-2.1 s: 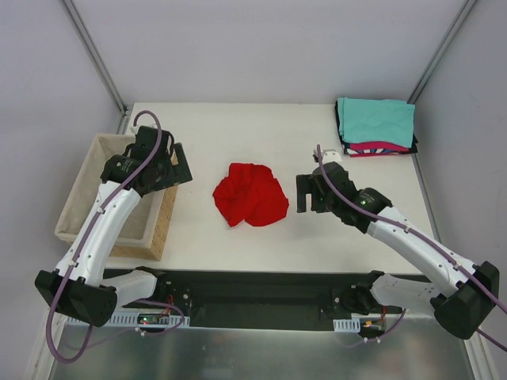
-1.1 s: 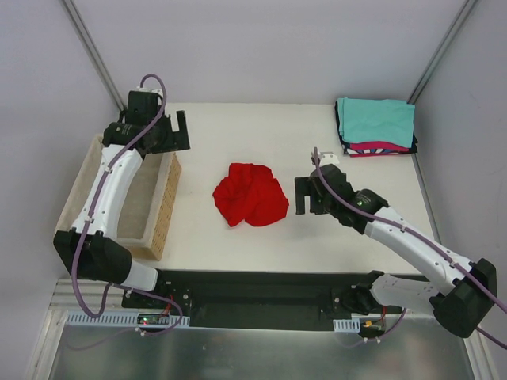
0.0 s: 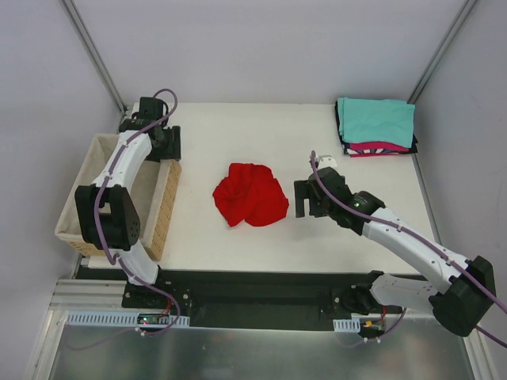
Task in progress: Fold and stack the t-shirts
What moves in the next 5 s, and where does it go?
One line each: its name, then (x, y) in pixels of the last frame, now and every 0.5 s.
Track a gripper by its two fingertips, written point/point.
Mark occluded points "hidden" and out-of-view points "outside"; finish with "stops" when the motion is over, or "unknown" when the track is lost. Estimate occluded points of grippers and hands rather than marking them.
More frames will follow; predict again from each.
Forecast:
red t-shirt: (250, 195) (250, 195) (250, 195) (250, 195) (250, 195) (250, 195) (250, 195) (250, 195) (247, 190) (243, 183) (255, 177)
cloth-lined wicker basket: (120, 196) (115, 200) (104, 208) (97, 212) stops
robot's left gripper: (160, 159)/(177, 158) (163, 161)/(164, 161) (150, 167)/(152, 167) (134, 172)/(153, 172) (125, 144)/(158, 142) (183, 171)/(212, 174) (181, 197)/(209, 200) (177, 197)/(206, 199) stops
robot's right gripper: (298, 206)/(325, 203) (299, 204)/(327, 201) (303, 209)/(331, 206) (305, 208)/(333, 206) (304, 211)/(332, 208) (286, 191)/(314, 186) (243, 167)/(267, 162) (239, 167)/(252, 164) (246, 180)/(247, 180) (225, 146)/(225, 146) (244, 86)/(244, 86)

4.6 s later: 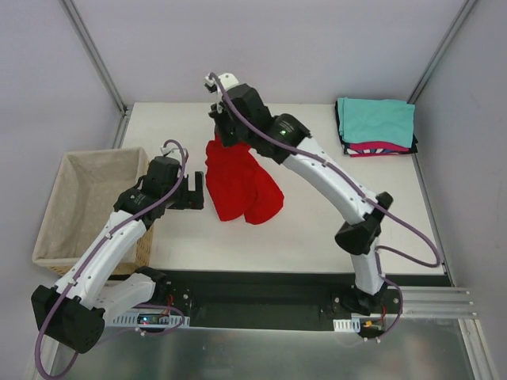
red t-shirt: (242, 181) (261, 175) (276, 172) (262, 177) (247, 166) (272, 205) (275, 207) (281, 209) stops
robot's left gripper: (174, 196)/(203, 198) (173, 196)/(202, 198) (171, 196)/(201, 198) (171, 196)/(200, 198) (171, 196)/(200, 198) (174, 197)/(203, 199) (192, 201)/(219, 202) (207, 206)/(218, 204) (214, 206)/(222, 203) (219, 201)/(220, 201) (200, 202)/(223, 196)
robot's right gripper: (220, 131)/(220, 131) (254, 70)/(254, 70) (272, 85)/(272, 85) (235, 73)/(235, 73) (307, 92)/(307, 92) (323, 175)/(323, 175) (307, 179)/(338, 176) (319, 182)/(351, 181) (326, 185)/(360, 185) stops

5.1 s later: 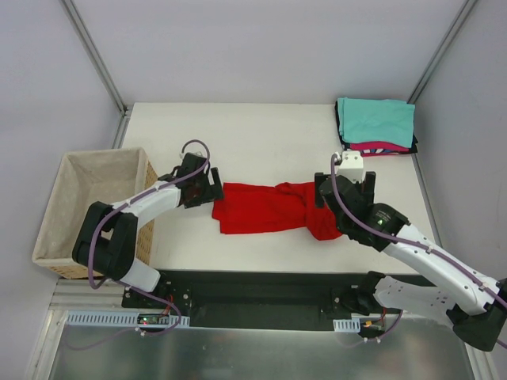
robot's left gripper: (201, 202)/(223, 196) (206, 197)/(224, 192) (211, 197)/(226, 190) (207, 205)/(221, 199) (210, 199)/(223, 192) (214, 203)/(222, 198) (217, 205)/(218, 205) (215, 209)/(215, 208) stops
robot's right gripper: (325, 189)/(358, 188) (326, 190)/(359, 189) (326, 191)/(358, 190) (323, 192)/(355, 191) (324, 193)/(356, 191) (323, 193)/(355, 191) (322, 192)/(354, 190) (310, 200)/(339, 196) (298, 202)/(322, 199) (287, 182)/(310, 179) (277, 185)/(297, 181)

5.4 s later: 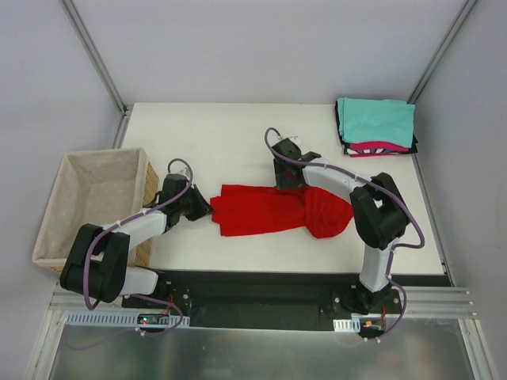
red t-shirt: (283, 211) (283, 210) (282, 198) (293, 192) (304, 189) (279, 186) (278, 160) (287, 196) (273, 209) (260, 212) (259, 218)
robot's left gripper: (213, 210)/(214, 209) (213, 209)/(214, 209) (209, 185)/(209, 184) (197, 153)/(198, 153) (158, 132)/(159, 133) (137, 127)/(138, 127) (95, 111)/(96, 112) (75, 134)/(76, 134) (121, 127)/(122, 127) (162, 159)/(162, 158) (160, 138)/(185, 129)
robot's right gripper: (285, 185)/(301, 183) (296, 185)/(296, 185) (307, 157)/(307, 157) (355, 143)/(355, 143) (421, 145)/(421, 145) (401, 112)/(401, 112) (447, 96)/(447, 96) (487, 125)/(487, 125) (376, 95)/(376, 95) (312, 128)/(312, 128) (300, 114)/(326, 114)

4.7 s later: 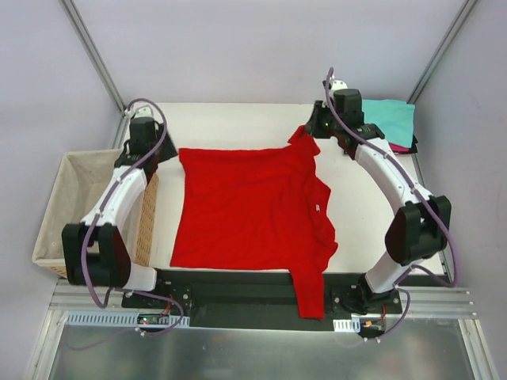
robot's left gripper: (160, 151)/(173, 146) (159, 147)/(184, 134) (185, 208)/(209, 198) (186, 230)/(211, 221) (186, 223)/(211, 213) (185, 163)/(211, 154) (191, 176)/(215, 168) (196, 157)/(219, 147) (201, 171)/(223, 161) (199, 194)/(224, 186) (198, 208)/(223, 200)
robot's right gripper: (305, 127)/(309, 127) (299, 120)/(327, 119) (290, 190)/(317, 186) (294, 208)/(321, 204) (309, 199)/(337, 198) (308, 143)/(336, 145) (318, 145)/(347, 149) (316, 146)/(343, 150) (314, 158)/(341, 163) (289, 205)/(315, 202) (285, 217)/(311, 214)

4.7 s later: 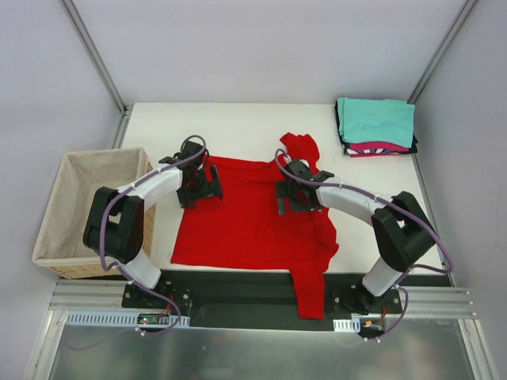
red t-shirt: (259, 218) (260, 224) (261, 233) (263, 236) (265, 238) stops
robot's left gripper: (197, 206)/(221, 198) (198, 209)/(223, 202) (208, 226)/(232, 220) (226, 259)/(249, 254) (211, 239)/(239, 237) (189, 211)/(217, 202) (198, 214)/(225, 205) (201, 209)/(226, 200) (187, 215)/(210, 200) (191, 213)/(206, 201) (188, 214)/(200, 202)
robot's right gripper: (284, 212)/(310, 208) (284, 218)/(309, 215) (279, 250)/(305, 244) (287, 274)/(314, 267) (291, 235)/(320, 230) (302, 208)/(332, 204) (317, 196)/(346, 197) (301, 179)/(326, 184) (298, 177)/(322, 182) (297, 180)/(321, 185) (297, 182)/(321, 187)

